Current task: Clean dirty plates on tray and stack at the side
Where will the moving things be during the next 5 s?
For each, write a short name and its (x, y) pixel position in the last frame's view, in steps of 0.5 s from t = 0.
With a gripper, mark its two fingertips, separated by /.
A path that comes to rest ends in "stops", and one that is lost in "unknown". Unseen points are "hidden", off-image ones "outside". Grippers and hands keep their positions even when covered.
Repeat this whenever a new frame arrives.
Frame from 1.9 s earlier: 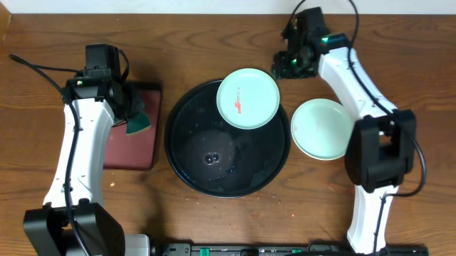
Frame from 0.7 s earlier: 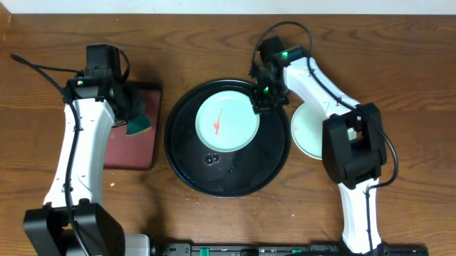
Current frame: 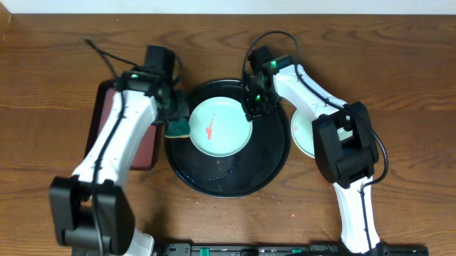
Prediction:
pale green plate with red smear: (220, 127) (220, 127) (220, 127) (220, 127) (219, 127) (219, 127) (219, 127) (222, 118) (225, 109) (230, 100) (233, 101)
green and yellow sponge: (177, 124) (200, 127) (207, 128) (211, 128) (204, 128) (199, 121) (194, 114) (166, 114) (139, 114) (128, 114) (128, 114)
robot's left gripper: (175, 112)/(177, 112) (199, 118)/(201, 118) (215, 122)/(216, 123) (201, 117)/(202, 117) (207, 124)/(209, 124) (218, 120)/(219, 120) (190, 101)/(192, 101) (148, 97)/(149, 97) (123, 101)/(125, 100) (119, 102)/(120, 101) (119, 102)/(120, 101)
robot's right gripper: (249, 119)/(249, 119) (248, 119)/(248, 119) (248, 119)/(248, 119) (248, 119)/(248, 119) (247, 119)/(247, 119) (247, 119)/(247, 119) (247, 120)/(247, 120) (251, 118)/(251, 118) (249, 100)/(249, 100) (248, 90)/(248, 90) (253, 87)/(253, 87)

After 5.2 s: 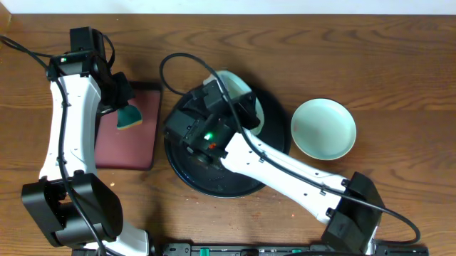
pale green plate with red smear: (233, 103) (233, 118) (276, 106) (318, 121) (323, 128) stops
green and yellow sponge: (128, 114) (128, 114) (128, 114) (127, 114) (127, 116) (132, 121) (135, 123) stops
robot's left gripper: (119, 102)/(120, 101) (119, 102)/(120, 101) (119, 102)/(120, 101) (119, 102)/(120, 101) (120, 105)/(122, 105) (125, 112)/(134, 111) (113, 105)/(137, 100) (106, 95)/(133, 89) stops
robot's right gripper: (253, 96)/(253, 96) (241, 110)/(241, 110) (327, 95)/(327, 95) (350, 126)/(350, 126) (340, 129)/(358, 135) (332, 104)/(361, 110) (331, 100)/(366, 107) (362, 95)/(408, 100) (372, 106)/(422, 111) (361, 94)/(412, 90) (332, 136)/(374, 130)

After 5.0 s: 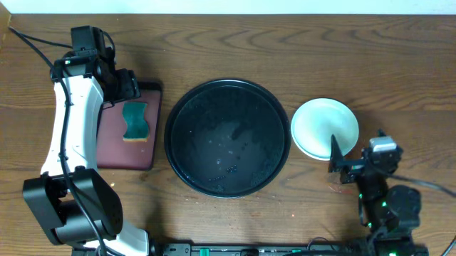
robot's left gripper: (106, 95)/(133, 89) (106, 95)/(133, 89) (106, 95)/(133, 89) (106, 95)/(133, 89) (106, 95)/(133, 89) (99, 90)/(129, 84) (88, 89)/(123, 83) (110, 139)/(142, 135) (121, 146)/(151, 145) stops
robot's right gripper: (332, 136)/(374, 130) (322, 146)/(360, 140) stops

